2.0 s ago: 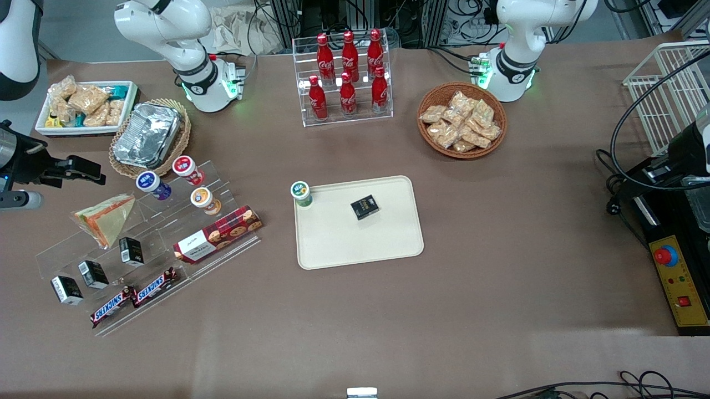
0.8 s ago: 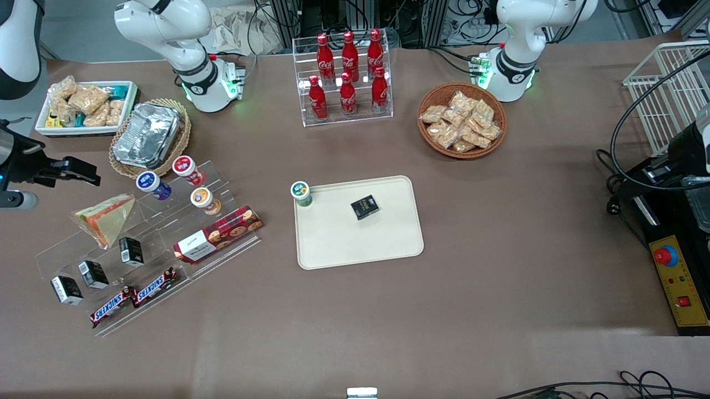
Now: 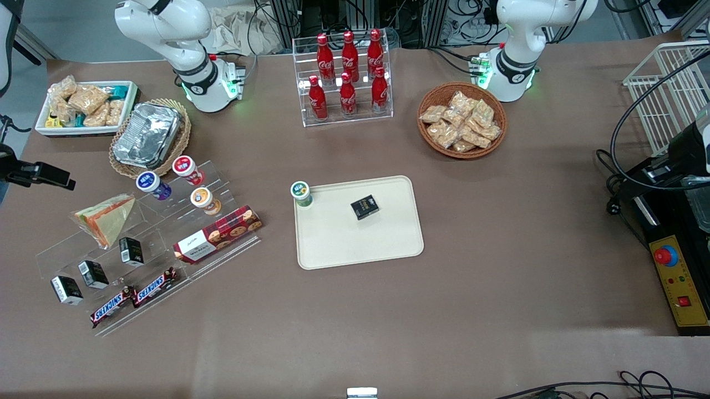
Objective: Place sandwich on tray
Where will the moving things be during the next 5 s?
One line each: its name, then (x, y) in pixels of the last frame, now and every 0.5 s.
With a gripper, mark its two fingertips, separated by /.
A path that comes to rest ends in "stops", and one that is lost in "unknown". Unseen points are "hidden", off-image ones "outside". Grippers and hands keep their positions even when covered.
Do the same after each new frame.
wrapped triangular sandwich: (106, 218) (106, 218) (106, 218) (106, 218) (106, 218) (105, 218) (104, 217) (89, 207) (112, 217) (180, 211) (261, 216)
gripper: (34, 183)/(73, 186) (48, 194)/(82, 200) (72, 203)/(103, 208) (84, 208)/(114, 213) (88, 214)/(113, 219) (97, 217)/(109, 219) (98, 217)/(105, 218) (82, 208)/(88, 208) (105, 214)/(112, 211) (172, 208)/(178, 204) (258, 201)/(262, 195)

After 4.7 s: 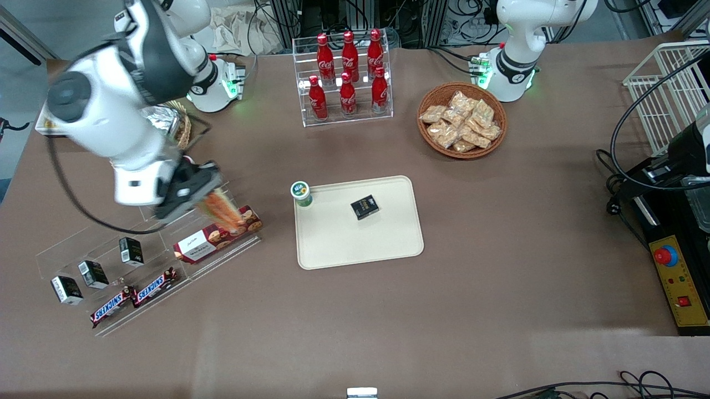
wrapped triangular sandwich: (221, 209) (297, 221) (340, 231) (358, 237) (362, 240) stops
gripper: (209, 205)/(214, 200) (289, 210)/(293, 205) (341, 229)/(343, 224) (359, 237)/(360, 232) (362, 241)/(363, 236) (363, 244)/(363, 239) (364, 250)/(363, 234) (356, 246)/(362, 219) (294, 226)/(317, 199) (179, 245)/(217, 225) (107, 231)/(149, 221)

